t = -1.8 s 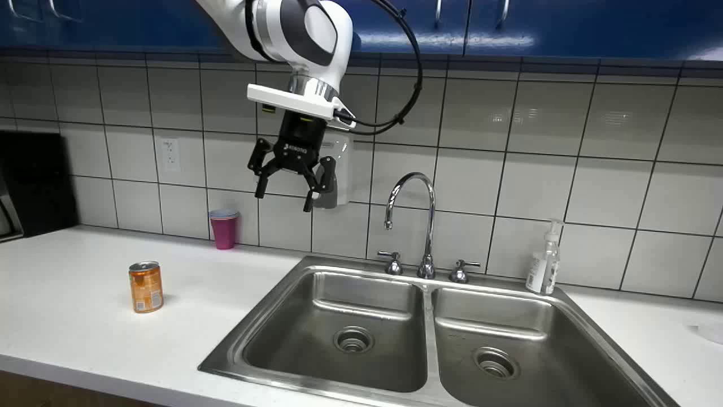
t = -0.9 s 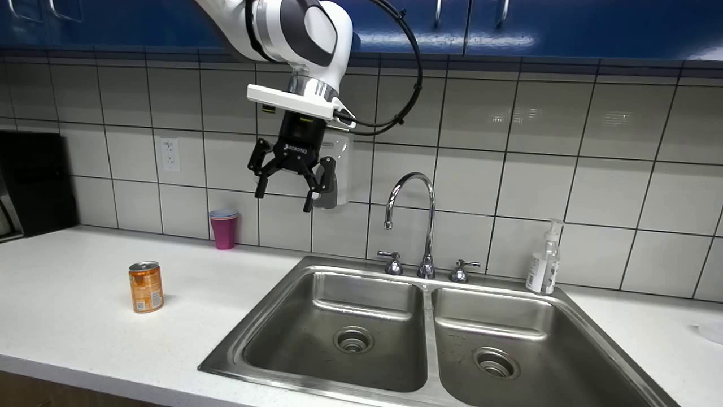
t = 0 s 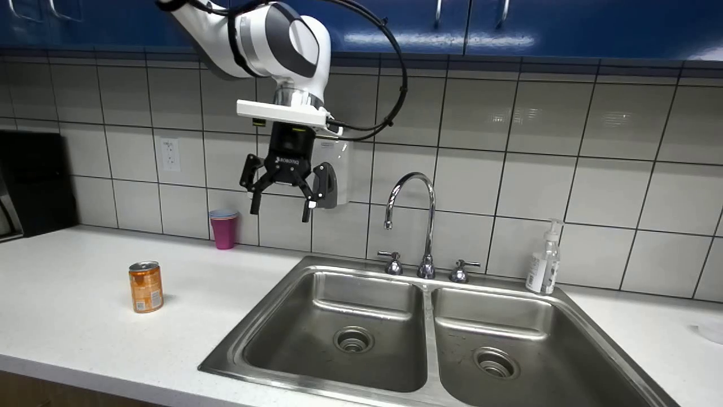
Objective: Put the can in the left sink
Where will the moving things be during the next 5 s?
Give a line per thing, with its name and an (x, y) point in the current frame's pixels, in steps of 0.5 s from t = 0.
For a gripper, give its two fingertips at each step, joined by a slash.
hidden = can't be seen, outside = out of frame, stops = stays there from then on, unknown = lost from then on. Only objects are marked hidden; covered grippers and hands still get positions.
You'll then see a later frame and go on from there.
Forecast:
gripper: (304, 223)/(256, 216) (286, 245)/(234, 245) (270, 265)/(217, 272) (238, 278)/(187, 289) (209, 263)/(160, 276) (181, 257)/(133, 270) (163, 257)/(116, 271) (155, 267)/(107, 280) (160, 267)/(114, 279) (165, 269)/(120, 279) (163, 278)/(132, 286)

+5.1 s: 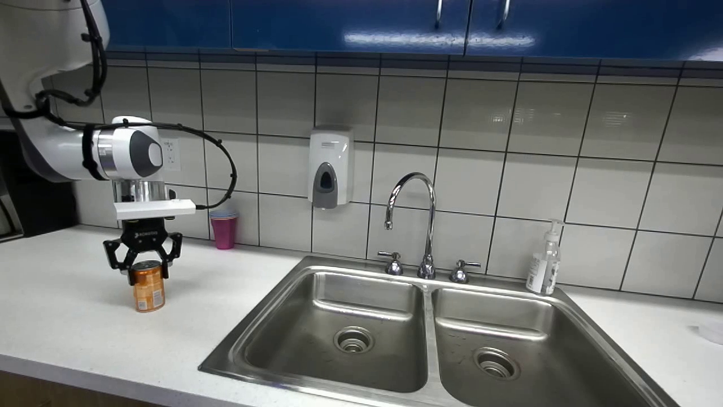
orange soda can: (148, 286) (150, 287) (146, 283) (149, 268) (167, 261) (190, 259) (213, 258) (235, 258) (255, 262) (269, 275) (285, 287)
gripper: (163, 278)/(134, 285) (166, 279)/(136, 286) (162, 276)/(131, 283) (164, 261)/(132, 268) (182, 251)/(151, 257) (207, 253)/(177, 258) (228, 253)/(199, 257) (249, 254)/(220, 257) (269, 258)/(240, 260) (283, 272)/(254, 271) (298, 286)/(269, 284)

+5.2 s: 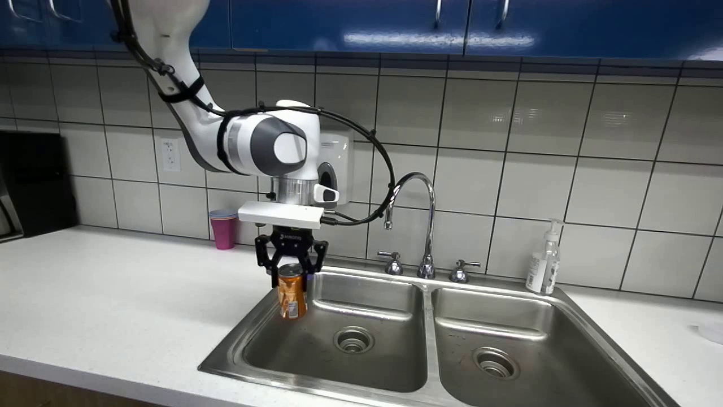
orange soda can: (291, 291) (308, 305) (322, 320) (328, 336) (330, 346) (329, 354) (329, 356) (334, 350) stops
gripper: (304, 290)/(276, 288) (320, 303)/(293, 300) (335, 318)/(309, 314) (340, 333)/(314, 329) (342, 343)/(316, 339) (341, 354)/(316, 350) (342, 357)/(316, 353) (346, 348)/(322, 345) (347, 348)/(323, 345) (353, 347)/(317, 342) (352, 336)/(316, 331)

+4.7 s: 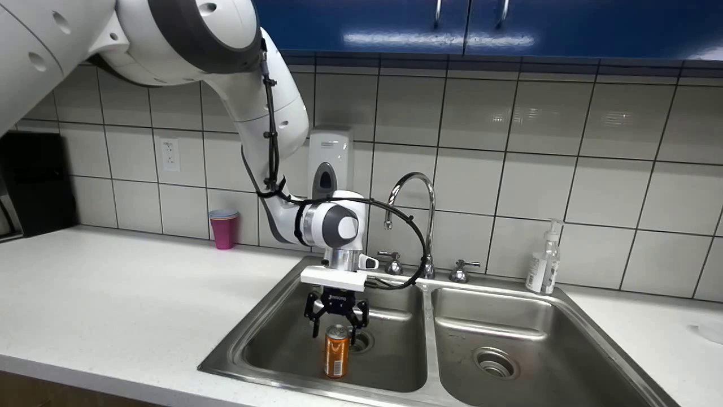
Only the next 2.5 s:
gripper: (352, 344)/(317, 339) (352, 326)/(317, 322) (348, 307)/(312, 304) (328, 294)/(290, 293) (306, 293)/(263, 296) (284, 316)/(233, 324)

